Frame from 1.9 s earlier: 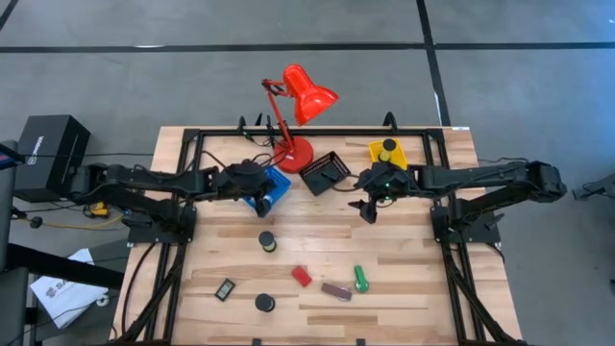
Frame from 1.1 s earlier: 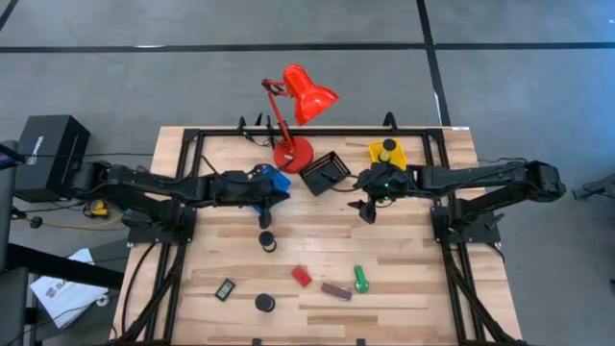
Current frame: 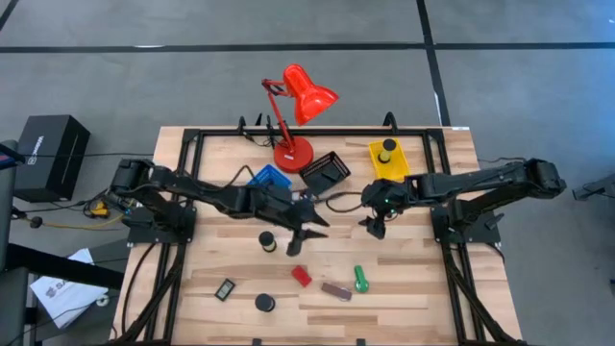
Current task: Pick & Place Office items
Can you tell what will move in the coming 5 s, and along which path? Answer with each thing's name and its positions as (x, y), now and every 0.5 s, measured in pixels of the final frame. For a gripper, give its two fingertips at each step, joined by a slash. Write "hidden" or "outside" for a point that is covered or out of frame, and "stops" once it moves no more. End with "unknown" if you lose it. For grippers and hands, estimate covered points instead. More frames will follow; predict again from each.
small red box: (302, 276) (302, 276) (302, 276) (302, 276) (302, 276) (302, 276) (302, 276) (302, 275) (315, 237) (320, 185) (320, 179)
robot's left gripper: (329, 228)/(327, 237) (320, 265)/(317, 274) (309, 273)/(306, 282) (308, 266)/(306, 275) (316, 268)/(314, 275) (313, 273)/(305, 289) (302, 270)/(294, 285) (303, 270)/(298, 279) (318, 231)/(314, 241) (324, 180)/(321, 190) (321, 175)/(317, 184)
robot's right gripper: (359, 224)/(363, 207) (368, 248)/(369, 231) (370, 263)/(369, 244) (372, 270)/(368, 250) (369, 264)/(366, 245) (368, 261)/(365, 242) (368, 261)/(365, 242) (368, 261)/(365, 242) (368, 261)/(365, 242) (367, 260)/(365, 241) (362, 249)/(360, 231)

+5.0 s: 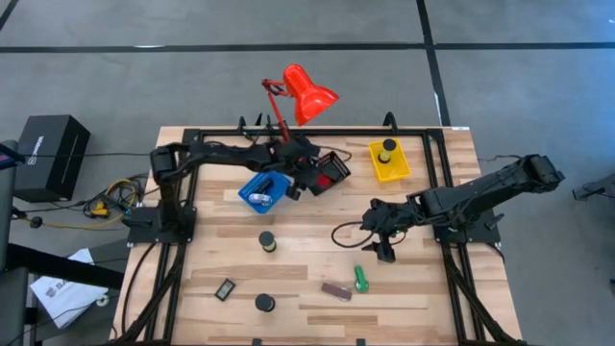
robot's left gripper: (321, 175)/(317, 184) (321, 178)/(316, 187) (320, 174)/(315, 184) (320, 166)/(317, 172) (312, 175)/(312, 175) (315, 191)/(315, 191) (318, 219)/(318, 219) (318, 230)/(318, 230) (317, 222)/(317, 223) (295, 215)/(295, 215) (274, 224)/(274, 225)
robot's right gripper: (362, 249)/(360, 231) (362, 249)/(360, 230) (362, 249)/(360, 230) (362, 249)/(360, 230) (362, 249)/(361, 231) (362, 250)/(361, 231) (362, 249)/(360, 231) (361, 247)/(359, 228) (345, 226)/(346, 207) stops

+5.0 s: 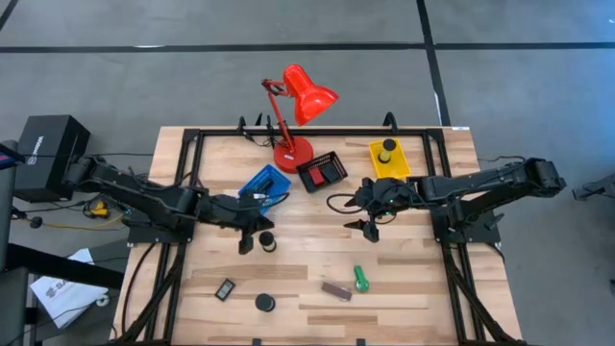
small jar with black lid: (268, 241) (268, 241) (267, 240) (264, 239) (264, 238) (264, 238) (289, 224) (321, 205) (340, 200) (345, 202) (345, 202)
robot's left gripper: (274, 224)/(274, 225) (267, 235)/(266, 248) (271, 229)/(270, 248) (271, 226)/(270, 245) (266, 226)/(266, 245) (267, 229)/(267, 242) (275, 218)/(277, 231) (314, 191)/(315, 206) (350, 192)/(351, 204) stops
robot's right gripper: (344, 225)/(345, 207) (344, 225)/(345, 207) (344, 226)/(345, 207) (345, 226)/(345, 207) (345, 226)/(345, 207) (345, 226)/(345, 207) (345, 224)/(346, 205) (368, 211)/(371, 193) (376, 210)/(380, 193) stops

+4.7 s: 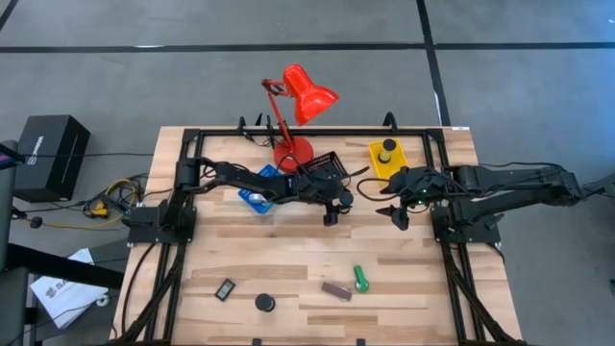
robot's left gripper: (350, 193)/(351, 207) (352, 186)/(354, 203) (340, 176)/(341, 194) (312, 189)/(312, 206) (308, 185)/(308, 202) stops
robot's right gripper: (376, 210)/(380, 193) (376, 210)/(380, 193) (371, 206)/(374, 189) (369, 204)/(372, 186) (367, 202)/(370, 183) (367, 201)/(369, 183) (354, 206)/(356, 187) (345, 200)/(348, 183) (342, 203)/(343, 186) (343, 201)/(344, 184) (343, 209)/(342, 191)

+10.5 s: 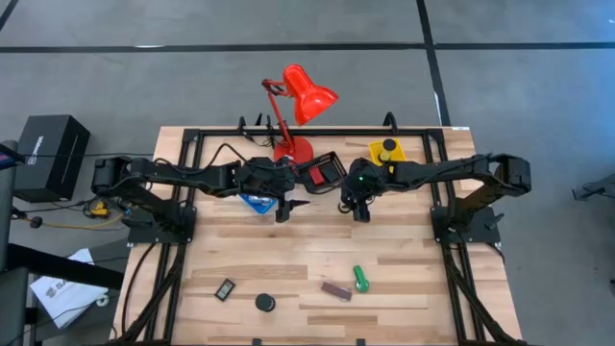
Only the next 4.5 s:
small jar with black lid: (346, 202) (346, 202) (346, 202) (347, 203) (347, 193) hidden hidden hidden (392, 161) (390, 163)
robot's right gripper: (342, 206)/(342, 195) (342, 207)/(342, 195) (342, 207)/(342, 195) (343, 207)/(342, 195) (341, 196)/(341, 185) (355, 171)/(357, 159) (388, 157)/(393, 146) (387, 155)/(396, 147) (380, 156)/(390, 151) (378, 157)/(388, 152)

